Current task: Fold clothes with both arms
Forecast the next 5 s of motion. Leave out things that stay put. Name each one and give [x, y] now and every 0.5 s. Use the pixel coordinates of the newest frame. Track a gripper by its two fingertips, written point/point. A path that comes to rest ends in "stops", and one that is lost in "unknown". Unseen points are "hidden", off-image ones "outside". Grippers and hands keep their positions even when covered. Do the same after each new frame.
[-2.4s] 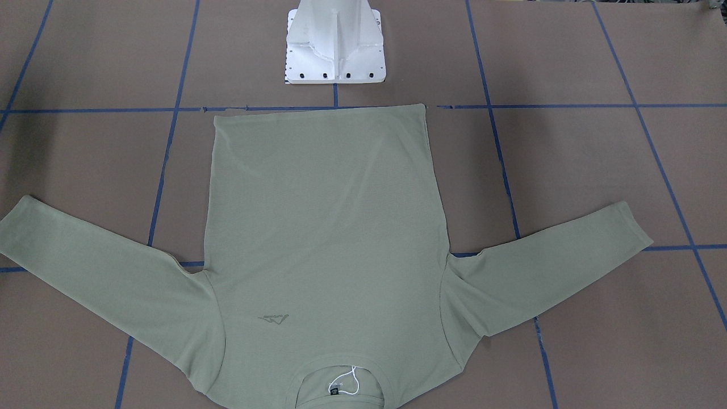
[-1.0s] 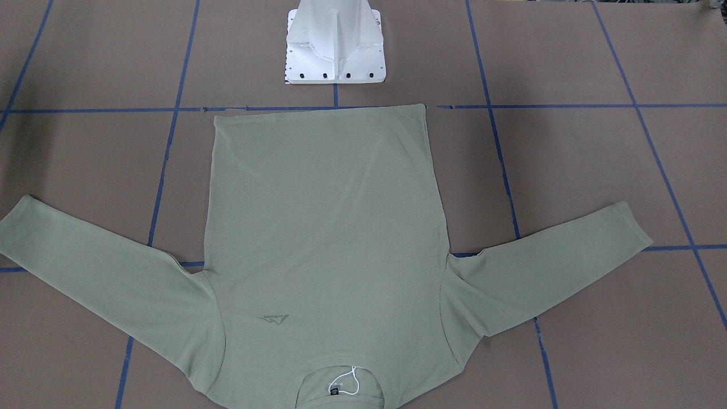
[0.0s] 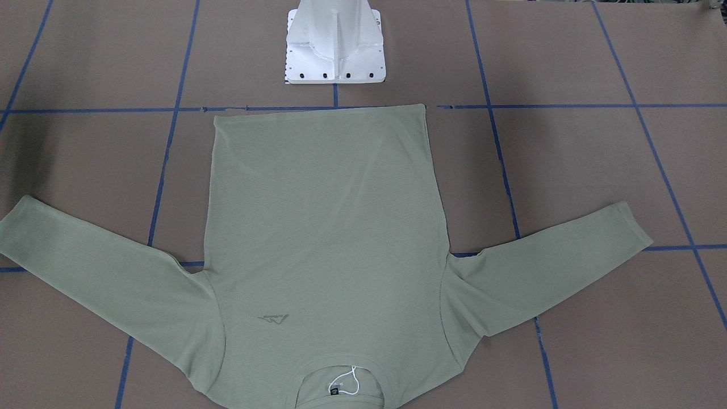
green long-sleeved shirt: [326, 268] [326, 268] [326, 268] [326, 268] [326, 268] [326, 268] [329, 268] [339, 268] [351, 267] [356, 266] [358, 265]
robot's right gripper: outside [1, 222]/outside [10, 228]/outside [10, 230]/outside [3, 231]/[2, 231] [6, 231]/[5, 231] [36, 227]/[35, 227] [126, 236]/[125, 236] [294, 231]/[292, 231] [418, 232]/[417, 232] [435, 247]/[423, 247]

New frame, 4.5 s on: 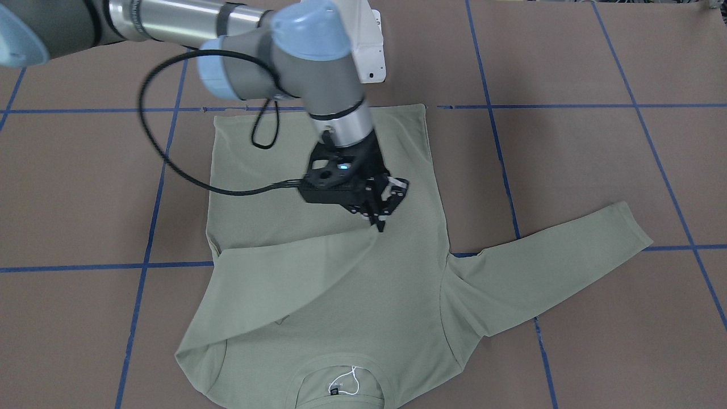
robot's left gripper: outside outside outside outside [722, 195]/[685, 186] [661, 218]/[632, 215] [651, 227]/[625, 224] [647, 231]/[622, 229] [646, 231]/[624, 229] [647, 233]/[629, 231] [638, 233]/[636, 233]
robot's right gripper: [416, 231]/[414, 231] [433, 247]/[423, 246] [460, 243]/[432, 243] [416, 244]/[370, 239] [281, 239]/[240, 232] [206, 231]/[166, 226] [199, 229]/[159, 224] [199, 228]/[158, 223] [198, 223]/[158, 219] [196, 218]/[156, 214] [195, 216]/[155, 212]

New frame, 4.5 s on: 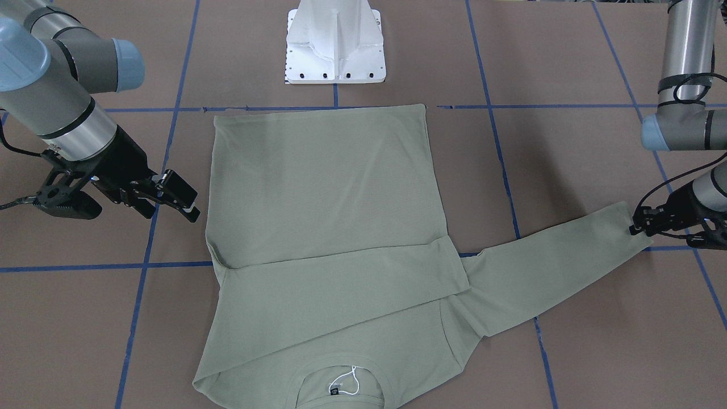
green long-sleeved shirt: [359, 265] [359, 265] [359, 265] [359, 265] [359, 265] [359, 265] [359, 265] [356, 265] [347, 264] [337, 264] [333, 263]
robot's left gripper: [647, 233]/[629, 231] [639, 233]/[635, 233] [637, 234]/[636, 234] [647, 235]/[628, 233] [647, 234]/[629, 233] [645, 235]/[630, 234] [635, 236]/[635, 236] [614, 232]/[614, 232] [524, 227]/[524, 227] [377, 234]/[376, 234] [263, 230]/[262, 230]
robot's right gripper: [196, 218]/[156, 215] [195, 216]/[155, 212] [194, 216]/[155, 213] [194, 216]/[154, 213] [194, 215]/[155, 212] [195, 214]/[155, 211] [194, 212]/[154, 209] [185, 210]/[145, 206] [128, 214]/[87, 211] [55, 215]/[9, 214] [4, 211]/outside

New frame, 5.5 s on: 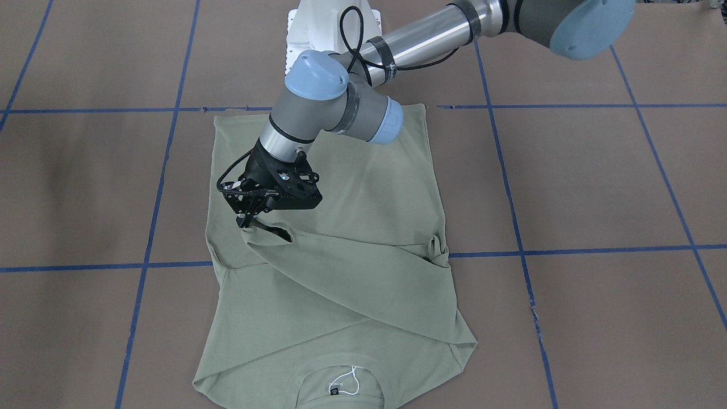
robot's left gripper: [241, 230]/[240, 230] [237, 246]/[237, 246] [218, 252]/[218, 252] [215, 260]/[211, 260] [211, 248]/[181, 248] [243, 214]/[215, 212] [318, 179]/[293, 173] [362, 152]/[339, 143] [372, 146]/[349, 138] [381, 147]/[355, 139] [387, 148]/[361, 140]
robot's right gripper: outside outside outside outside outside [74, 188]/[35, 184] [180, 166]/[147, 156] [226, 127]/[200, 117] [228, 114]/[205, 104] [229, 117]/[207, 107] [232, 120]/[211, 109]

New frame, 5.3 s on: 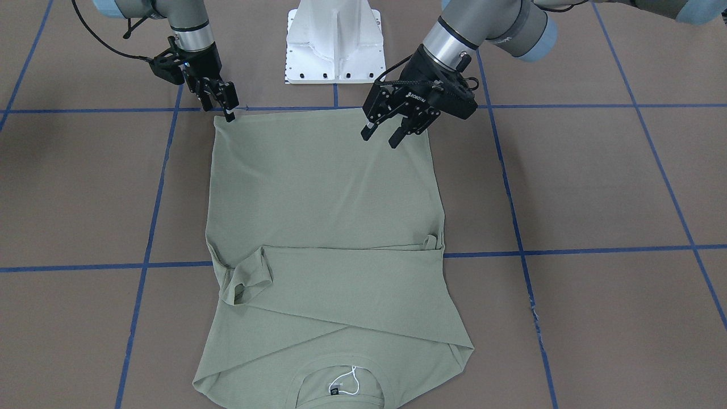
robot's left gripper: [390, 147]/[365, 139] [392, 146]/[367, 139] [394, 145]/[369, 137] [396, 143]/[371, 136] [400, 141]/[375, 133] [415, 140]/[389, 135] [420, 122]/[398, 121] [437, 109]/[409, 115] [431, 103]/[407, 110] [429, 107]/[410, 113] [428, 109]/[412, 114]

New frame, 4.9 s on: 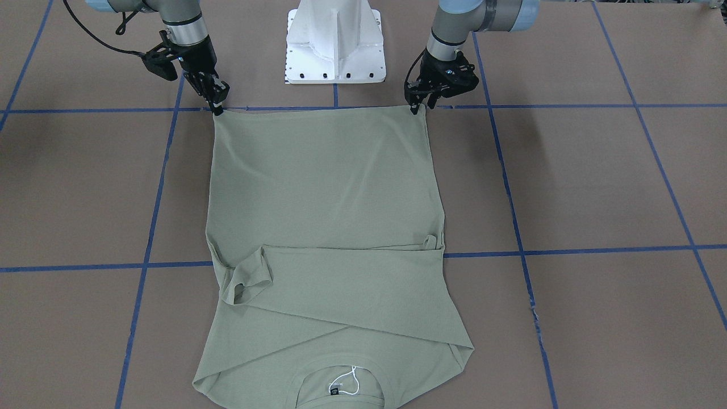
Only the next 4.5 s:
green long-sleeved shirt: [329, 262] [329, 262] [330, 261] [331, 251] [333, 231] [335, 214] [336, 232] [337, 250] [337, 264] [337, 268]
robot's left gripper: [428, 109]/[412, 114] [421, 112]/[419, 112] [416, 102]/[415, 102] [426, 75]/[425, 75] [426, 56]/[425, 57] [420, 49]/[419, 49] [424, 101]/[423, 101] [456, 186]/[455, 186] [480, 248]/[479, 249] [478, 285]/[477, 285]
robot's right gripper: [220, 114]/[219, 113] [219, 114]/[219, 113] [221, 113]/[220, 112] [232, 93]/[232, 92] [231, 66]/[230, 66] [220, 65]/[219, 65] [213, 103]/[212, 103] [206, 185]/[205, 185] [193, 256]/[192, 256] [200, 296]/[199, 296]

